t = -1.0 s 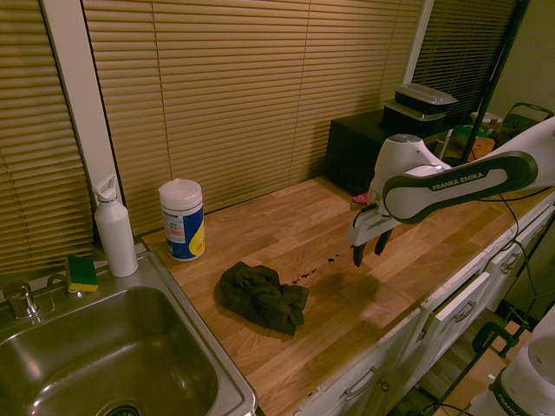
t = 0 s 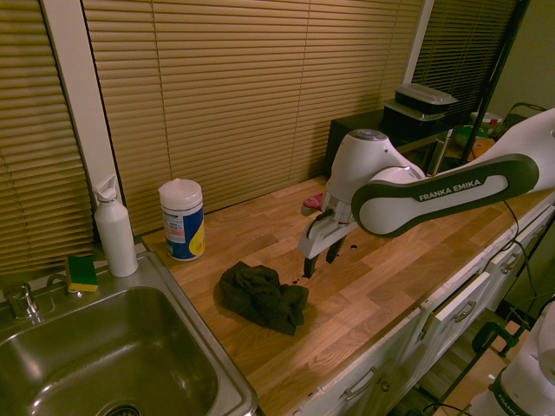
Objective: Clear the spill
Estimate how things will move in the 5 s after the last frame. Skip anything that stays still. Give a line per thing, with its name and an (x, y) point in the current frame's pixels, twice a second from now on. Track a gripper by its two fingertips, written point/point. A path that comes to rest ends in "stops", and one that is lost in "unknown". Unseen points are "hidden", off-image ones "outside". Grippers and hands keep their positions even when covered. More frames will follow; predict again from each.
dark green cloth: (264, 297) (264, 297) (264, 297) (264, 297) (264, 297) (266, 296) (276, 289) (298, 276) (330, 263) (360, 249) (379, 242)
gripper: (335, 258)/(314, 272) (301, 265)/(280, 281) (282, 274)/(258, 291) (277, 283)/(254, 300) (276, 286)/(255, 300) (272, 288)/(260, 296) (279, 280)/(271, 285) (304, 266)/(296, 270) (337, 252)/(330, 255) (368, 239)/(361, 242) (389, 233)/(382, 234)

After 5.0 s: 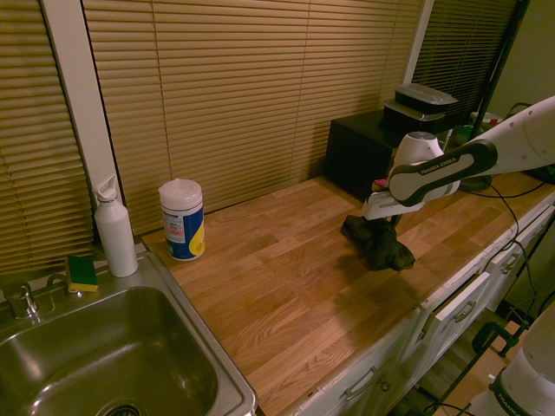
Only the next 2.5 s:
dark green cloth: (379, 242) (360, 247) (330, 261) (304, 273) (279, 285) (258, 294)
gripper: (389, 233)/(382, 234) (367, 235)/(360, 237) (333, 248)/(325, 251) (298, 258)/(290, 262) (267, 272)/(259, 278) (257, 277)/(249, 284)

